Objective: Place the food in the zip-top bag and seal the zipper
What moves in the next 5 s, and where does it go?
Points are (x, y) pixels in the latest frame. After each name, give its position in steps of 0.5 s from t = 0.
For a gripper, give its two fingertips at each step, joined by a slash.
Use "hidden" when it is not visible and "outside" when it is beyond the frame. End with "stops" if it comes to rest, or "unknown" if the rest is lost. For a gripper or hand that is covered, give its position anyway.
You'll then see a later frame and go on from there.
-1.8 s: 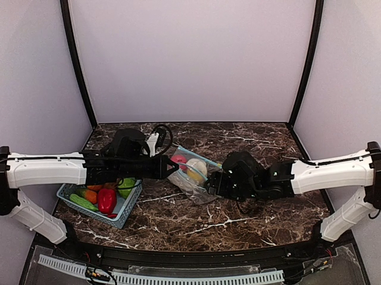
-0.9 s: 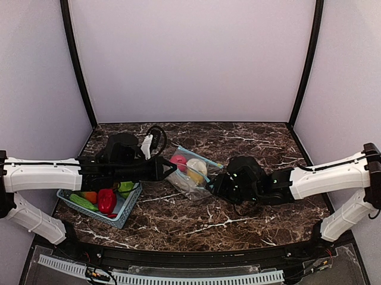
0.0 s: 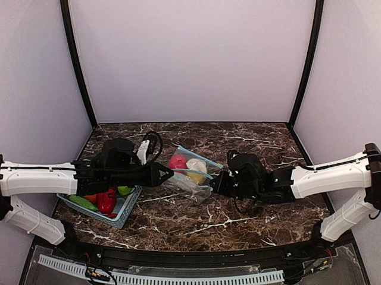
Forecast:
brown potato: hidden hidden (111, 183) (111, 183) (111, 183) (111, 183) (111, 183) (109, 180) (111, 175) (118, 184) (123, 196)
robot's left gripper: (170, 172)/(172, 172) (146, 161)/(163, 163) (106, 180)/(124, 176) (96, 198)/(116, 194) (99, 183)/(114, 181) (103, 180)/(118, 178) (105, 181)/(118, 181) (103, 178)/(115, 178) (105, 170)/(115, 169) (111, 181)/(121, 180) (115, 190)/(128, 190)
robot's right gripper: (211, 182)/(213, 182) (220, 173)/(221, 173) (219, 173)/(220, 173) (218, 175)/(219, 175) (217, 176)/(218, 175) (217, 175)/(218, 175) (217, 175)/(218, 175) (217, 174)/(218, 174) (216, 175)/(218, 175) (213, 177)/(215, 177) (212, 178)/(214, 178)

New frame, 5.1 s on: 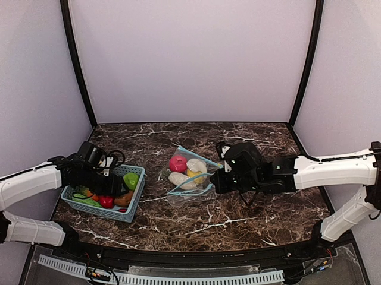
clear zip-top bag with blue zipper: (190, 190) (190, 190) (190, 190) (187, 191) (181, 195) (179, 196) (183, 195) (192, 191) (196, 191) (196, 193) (197, 194)
brown potato: (123, 198) (123, 200) (121, 198) (147, 179) (187, 176) (190, 176) (185, 181) (178, 183) (180, 189) (182, 195) (185, 195)
robot's left gripper: (115, 191)/(129, 191) (118, 197)/(132, 198) (116, 194)/(127, 195) (121, 169)/(129, 170) (178, 169)/(183, 177) (183, 169)/(189, 178) (177, 175)/(183, 184) (169, 176)/(176, 184) (172, 183)/(179, 191) (178, 187)/(185, 195) (180, 188)/(187, 196)
robot's right gripper: (212, 178)/(213, 178) (212, 178)/(213, 178) (212, 178)/(213, 178) (210, 179)/(212, 178) (200, 177)/(201, 176) (197, 182)/(199, 182) (198, 181)/(199, 181) (197, 182)/(199, 182) (195, 183)/(196, 183) (195, 188)/(196, 188) (195, 188)/(196, 188)

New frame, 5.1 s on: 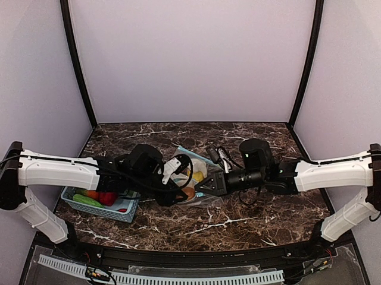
brown potato: (185, 195) (187, 198) (188, 199) (189, 199) stops
robot's left gripper: (179, 189)/(186, 197) (176, 192)/(187, 203) (167, 174)/(183, 188) (167, 183)/(184, 195) (172, 193)/(189, 204) (173, 195)/(190, 206) (155, 170)/(173, 180) (106, 175)/(127, 174) (82, 190)/(101, 179) (80, 193)/(96, 183) (82, 192)/(95, 185)
robot's right gripper: (196, 188)/(197, 188) (198, 189)/(199, 189) (200, 189)/(201, 189) (199, 189)/(200, 189) (198, 188)/(199, 188) (198, 188)/(199, 188) (205, 190)/(206, 190) stops

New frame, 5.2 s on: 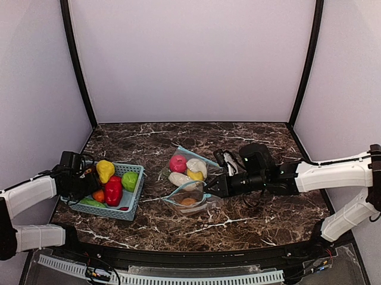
clear zip-top bag with blue zipper: (193, 199) (193, 199) (194, 198) (194, 197) (194, 197) (195, 201) (197, 204) (199, 207) stops
brown potato: (189, 202) (189, 202) (190, 201) (191, 200) (191, 201) (189, 204) (189, 208) (190, 210) (192, 211) (194, 213) hidden
orange and green mango: (86, 181) (84, 181) (85, 179) (108, 177) (141, 183) (173, 200) (180, 204) (180, 205) (180, 204) (189, 205) (192, 206)
robot's left gripper: (88, 191)/(101, 185) (91, 191)/(100, 186) (82, 181)/(92, 175) (92, 172)/(100, 168) (142, 177)/(146, 178) (175, 194)/(180, 197) (180, 197)/(185, 201) (184, 197)/(188, 203) (185, 196)/(187, 203) (183, 198)/(187, 209) (184, 197)/(188, 211)
robot's right gripper: (205, 189)/(206, 189) (205, 189)/(206, 189) (206, 188)/(206, 188) (205, 186)/(206, 186) (202, 187)/(203, 186) (199, 190)/(200, 190) (197, 195)/(197, 195) (195, 201)/(196, 201) (197, 205)/(197, 205) (201, 210)/(202, 209) (204, 201)/(205, 201)

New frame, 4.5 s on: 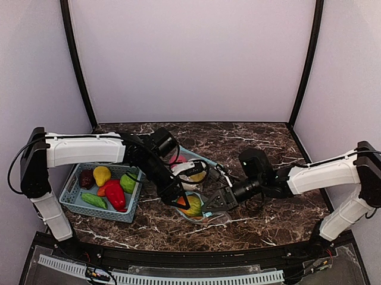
clear zip-top bag with blue zipper: (201, 210) (201, 207) (201, 205) (201, 204) (201, 203) (200, 200) (199, 200) (199, 199) (197, 200) (194, 200) (193, 199)
brown potato: (194, 213) hidden hidden hidden (192, 206) (190, 204) (189, 205) (189, 203) (188, 202) (187, 201) (186, 200)
orange and green mango: (189, 205) (192, 206) (194, 206) (194, 205) (195, 202) (197, 198) (199, 201) stops
robot's left gripper: (185, 197)/(188, 209) (182, 196)/(186, 210) (164, 194)/(175, 201) (169, 198)/(178, 201) (176, 203)/(177, 203) (178, 200)/(179, 200) (178, 200)/(179, 200) (178, 199)/(178, 199) (177, 197)/(178, 198) (172, 193)/(172, 193) (172, 194)/(172, 194)
robot's right gripper: (203, 208)/(203, 208) (205, 201)/(205, 201) (206, 200)/(206, 200) (206, 199)/(206, 199) (208, 196)/(209, 196) (210, 183)/(222, 180) (188, 192)/(207, 183) (191, 199)/(212, 188) (195, 198)/(217, 188) (208, 192)/(224, 182) (212, 203)/(222, 193)

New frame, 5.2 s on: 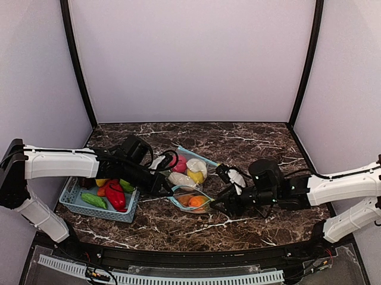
clear zip-top bag with blue zipper: (192, 199) (193, 199) (190, 200) (185, 205) (185, 207) (186, 208) (186, 209) (187, 210) (188, 210) (188, 212) (190, 212)
brown potato: (186, 200) (186, 200) (183, 201) (178, 205) (175, 207) (175, 209) (175, 210) (174, 211) (175, 212) (175, 213) (177, 216)
orange and green mango: (201, 202) (201, 202) (198, 203) (194, 208) (194, 211) (195, 211) (195, 213) (195, 214) (196, 214) (197, 215) (201, 214)
robot's left gripper: (172, 194)/(172, 194) (172, 193)/(172, 193) (165, 192)/(167, 193) (147, 168)/(160, 180) (191, 176)/(197, 192) (204, 193)/(205, 200) (207, 198)/(207, 202) (207, 200)/(207, 204) (209, 204)/(209, 207) (210, 205)/(210, 206) (211, 200)/(211, 201)
robot's right gripper: (211, 205)/(218, 196) (213, 205)/(215, 202) (212, 204)/(212, 204) (204, 208)/(204, 208) (204, 207)/(204, 207) (205, 207)/(205, 206) (206, 208)/(206, 207) (207, 209)/(207, 209) (210, 211)/(210, 211) (211, 210)/(211, 210) (216, 206)/(216, 206)

